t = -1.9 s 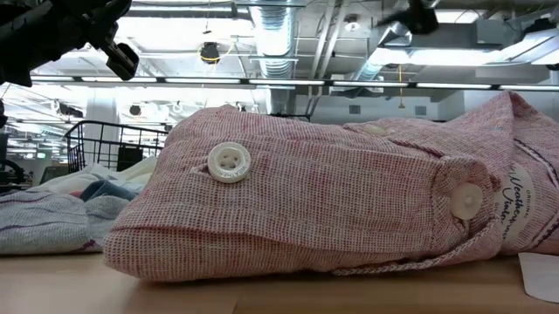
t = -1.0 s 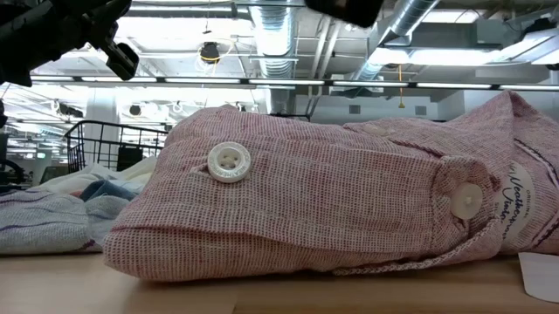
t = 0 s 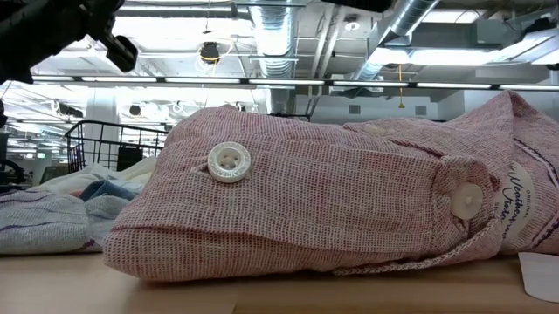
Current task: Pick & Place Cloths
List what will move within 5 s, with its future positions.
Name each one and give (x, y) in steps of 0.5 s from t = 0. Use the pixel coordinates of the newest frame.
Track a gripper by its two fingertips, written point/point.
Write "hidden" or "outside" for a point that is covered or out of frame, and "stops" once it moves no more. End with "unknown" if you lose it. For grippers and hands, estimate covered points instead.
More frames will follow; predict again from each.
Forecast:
pink button-up shirt: (341, 192) (341, 192) (336, 195) (317, 206) (322, 195) (311, 168) (263, 113) (253, 105) (244, 96) (234, 85) (227, 68)
robot's left gripper: outside outside outside (149, 0)/outside outside outside outside outside (168, 1)/outside (190, 27)/(154, 3) (194, 38)/(168, 28)
robot's right gripper: outside outside/(335, 32) (396, 128)/(343, 149) (400, 283)/(327, 237) (331, 253)/(318, 238) (275, 155)/(277, 159) (234, 37)/(240, 47) (241, 21)/(247, 31) (241, 38)/(247, 47) (222, 31)/(227, 41) outside/(209, 12)

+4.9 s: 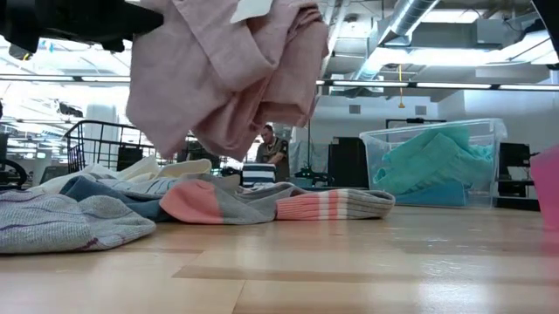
pink button-up shirt: (225, 67) (236, 72) (241, 72) (246, 72) (238, 63) (226, 52) (214, 42) (188, 63) (179, 111) (165, 128) (163, 133)
robot's left gripper: (194, 37)/(167, 25) (198, 38)/(169, 37) (203, 38)/(166, 36) (235, 42)/(202, 41) (226, 47)/(213, 46) (222, 38)/(219, 37) (192, 23)/(194, 22) (176, 46)/(177, 47) (175, 90)/(174, 92) (161, 113)/(160, 115) (162, 116)/(160, 118)
robot's right gripper: (205, 1)/(210, 14) outside/(211, 3) outside/(216, 2) outside/(218, 6) outside/(217, 6) outside outside outside outside outside outside

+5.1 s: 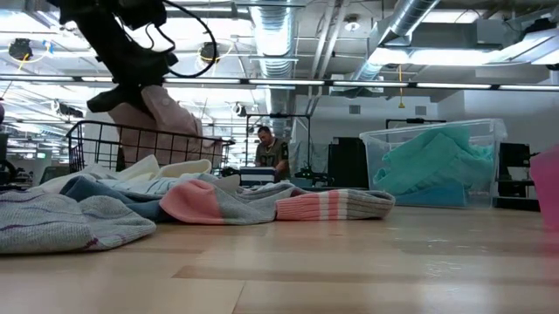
pink button-up shirt: (162, 134) (157, 147) (156, 143) (157, 142) (152, 144) (140, 148) (139, 150) (138, 160) stops
robot's left gripper: (164, 116)/(162, 118) (164, 145)/(160, 147) (167, 131)/(161, 136) (168, 117)/(157, 129) (166, 93)/(166, 98) (174, 73)/(181, 63) (166, 124)/(166, 124) (157, 158)/(157, 158) (150, 172)/(150, 172) (161, 114)/(167, 109) (89, 6)/outside

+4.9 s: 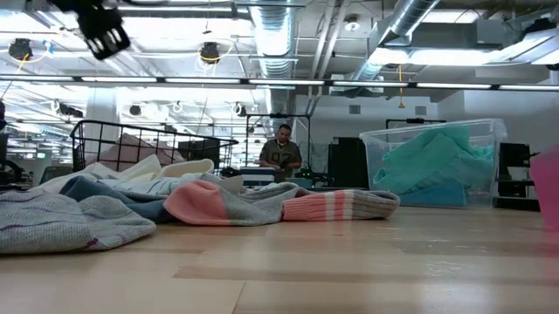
blue striped shirt: hidden hidden hidden hidden hidden hidden hidden (27, 163) (108, 114) (177, 66) (209, 41)
gray sock with purple lines: (66, 222) (66, 222) (66, 222) (66, 222) (66, 222) (66, 222) (75, 224) (117, 222) (197, 205) (259, 181) (262, 206)
blue sock: (119, 200) (119, 200) (119, 200) (119, 200) (119, 200) (119, 200) (119, 200) (119, 200) hidden (136, 198) (136, 201)
gray and coral sock: (281, 203) (281, 203) (281, 203) (281, 203) (281, 203) (281, 203) (281, 203) (283, 203) (295, 202) (313, 202) (316, 202)
robot's left gripper: (119, 23)/outside outside outside outside outside outside outside outside (105, 39)/(105, 39) outside outside

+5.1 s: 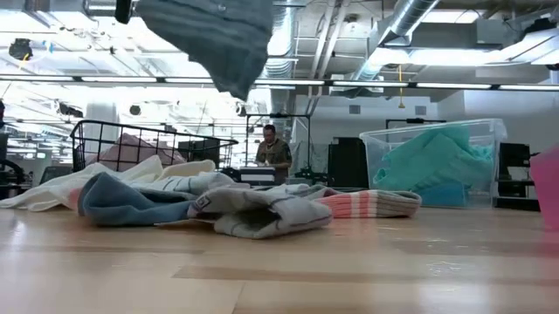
blue striped shirt: (214, 37) (188, 83) (168, 122) (168, 128) (171, 122) (170, 120) (170, 120) (161, 132) (151, 144) (145, 151) (146, 151)
robot's left gripper: outside (160, 30)/(160, 30) (152, 94)/(152, 94) (148, 106)/(155, 98) (141, 90)/(155, 72) (142, 38)/(151, 23) (187, 28)/(187, 28) (186, 112)/(186, 112) (158, 156)/(158, 156) (147, 186)/(147, 186) (160, 148)/(166, 146)

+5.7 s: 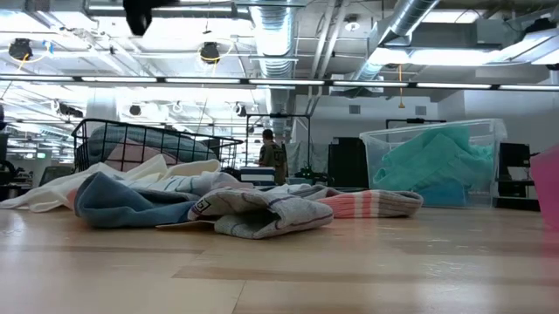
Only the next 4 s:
cream white cloth: (118, 181) (118, 181) (118, 181) (117, 182) (119, 171) (143, 128) (155, 105) (151, 106) (148, 108)
robot's left gripper: (180, 0)/outside (183, 41)/(170, 25) (175, 133)/(163, 133) (175, 171)/(170, 177) (165, 186)/(165, 186) (185, 65)/(185, 64) (186, 5)/(186, 5) (189, 11)/(189, 11) (189, 9)/(189, 8)
robot's right gripper: outside outside outside outside outside outside outside/(247, 5) (192, 2)/(207, 33) (199, 18)/(200, 20)

